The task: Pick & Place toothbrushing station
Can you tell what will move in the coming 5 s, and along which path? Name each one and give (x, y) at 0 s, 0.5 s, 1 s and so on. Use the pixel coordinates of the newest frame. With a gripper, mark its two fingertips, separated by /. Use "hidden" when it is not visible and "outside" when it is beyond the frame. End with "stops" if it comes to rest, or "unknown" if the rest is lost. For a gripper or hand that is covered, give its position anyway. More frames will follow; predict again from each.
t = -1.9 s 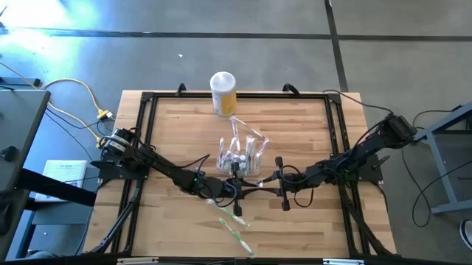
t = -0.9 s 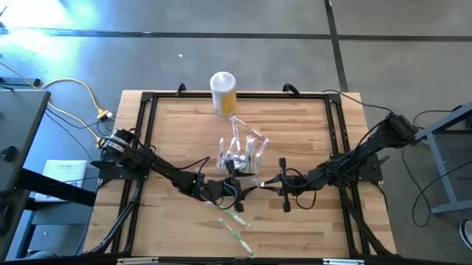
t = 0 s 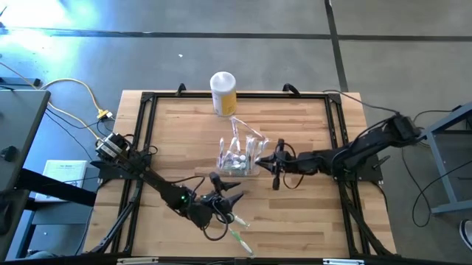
wrapped pink toothbrush: (249, 128) (249, 128) (249, 128) (249, 128) (249, 128) (249, 128) (249, 128) (249, 128) (253, 125) (254, 124) (265, 122)
robot's right gripper: (255, 162)/(255, 161) (254, 162)/(255, 157) (254, 164)/(257, 152) (266, 157)/(269, 145) (282, 130)/(289, 123) (269, 134)/(275, 128) (262, 137)/(268, 131) (258, 139)/(263, 132) (262, 135)/(264, 132) (266, 134)/(266, 133) (273, 133)/(274, 133)

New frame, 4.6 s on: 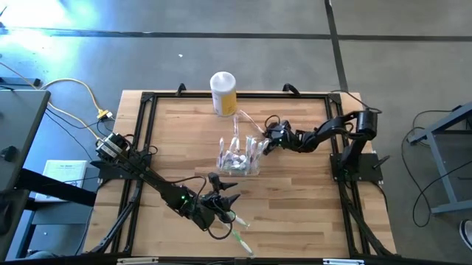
wrapped pink toothbrush: (254, 124) (267, 121) (278, 143) (289, 170) (263, 200) (259, 200) (260, 208) (257, 210) (254, 207) (251, 204) (249, 201)
robot's left gripper: (238, 183)/(240, 193) (238, 183)/(240, 193) (238, 183)/(240, 193) (239, 181)/(242, 192) (250, 187)/(252, 200) (252, 209)/(249, 222) (252, 209)/(249, 222) (252, 207)/(249, 221) (253, 200)/(251, 214) (252, 203)/(252, 210) (252, 201)/(252, 202)
robot's right gripper: (266, 135)/(266, 134) (276, 134)/(276, 133) (286, 132)/(286, 132) (284, 163)/(284, 162) (275, 198)/(275, 197) (271, 196)/(271, 195) (274, 204)/(274, 203) (270, 202)/(269, 201) (266, 202)/(266, 201) (266, 202)/(266, 202) (265, 197)/(264, 190)

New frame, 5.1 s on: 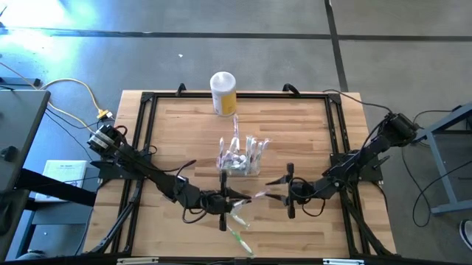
wrapped pink toothbrush: (249, 200) (229, 183) (213, 160) (217, 152) stops
robot's left gripper: (251, 199)/(251, 200) (230, 186)/(230, 186) (225, 159)/(225, 159) (220, 155)/(220, 155) (224, 156)/(225, 157) (223, 155)/(225, 158) (224, 158)/(225, 162) (218, 156)/(220, 161) (195, 159)/(196, 165) (185, 137)/(188, 142) (190, 111)/(194, 115)
robot's right gripper: (265, 194)/(265, 185) (270, 194)/(273, 179) (270, 194)/(272, 179) (270, 193)/(272, 178) (268, 193)/(270, 178) (268, 193)/(270, 178) (268, 193)/(270, 178) (269, 194)/(270, 180) (268, 194)/(270, 179) (266, 192)/(267, 178) (265, 191)/(267, 176)

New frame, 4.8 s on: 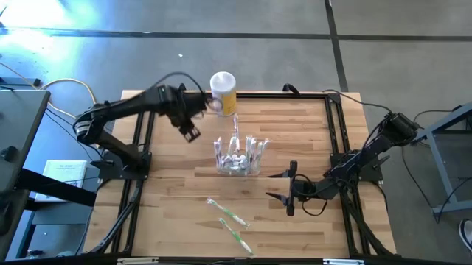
robot's left gripper: (184, 123)/(187, 128) (197, 104)/(201, 106) (198, 112)/(202, 114) (208, 117)/(213, 118) (226, 116)/(230, 117) (228, 120)/(232, 121) (229, 122)/(233, 123) (228, 125)/(232, 127) (226, 130)/(230, 132) (225, 133)/(228, 135) (226, 137)/(226, 137)
robot's right gripper: (265, 192)/(267, 177) (262, 181)/(265, 166) (259, 174)/(262, 160) (262, 185)/(263, 170) (267, 198)/(267, 183) (269, 203)/(269, 188) stops

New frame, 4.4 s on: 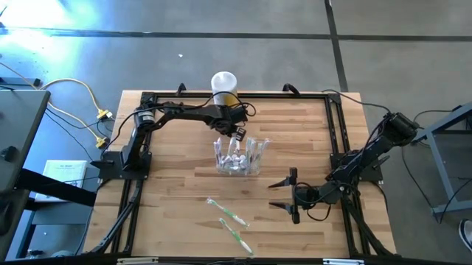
robot's left gripper: (225, 132)/(229, 134) (225, 136)/(225, 136) (226, 137)/(226, 137) (227, 134)/(227, 134) (224, 131)/(224, 131) (225, 131)/(225, 131) (228, 132)/(228, 132) (231, 125)/(231, 125) (236, 126)/(238, 129) (234, 126)/(239, 129) (232, 123)/(239, 125)
robot's right gripper: (269, 203)/(269, 188) (269, 203)/(269, 188) (274, 201)/(275, 187) (301, 200)/(306, 187) (315, 195)/(319, 180) (315, 182)/(318, 166) (309, 167)/(315, 152) (307, 163)/(313, 149) stops

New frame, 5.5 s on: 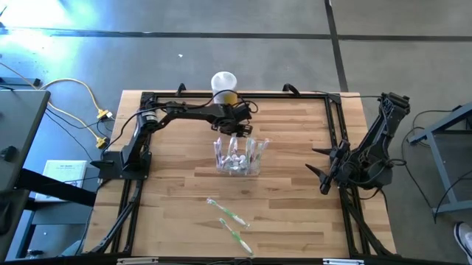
wrapped purple toothbrush: (235, 135) (233, 136) (231, 137) (231, 136) (230, 135) (231, 141) (220, 154) (208, 156) (212, 153) (218, 153) (220, 155)
robot's left gripper: (233, 132)/(239, 133) (229, 140)/(232, 142) (230, 141)/(230, 141) (238, 132)/(238, 132) (242, 109)/(242, 109) (234, 121)/(234, 121) (222, 162)/(222, 162) (207, 159)/(207, 159) (216, 156)/(216, 156) (221, 156)/(221, 156) (223, 159)/(224, 159)
robot's right gripper: (305, 164)/(311, 150) (305, 164)/(311, 150) (304, 165)/(310, 151) (304, 167)/(309, 153) (303, 175)/(307, 160) (303, 190)/(302, 175) (297, 203)/(295, 187) (288, 201)/(286, 186) (283, 199)/(280, 184) (281, 205)/(277, 189) (280, 207)/(276, 191)

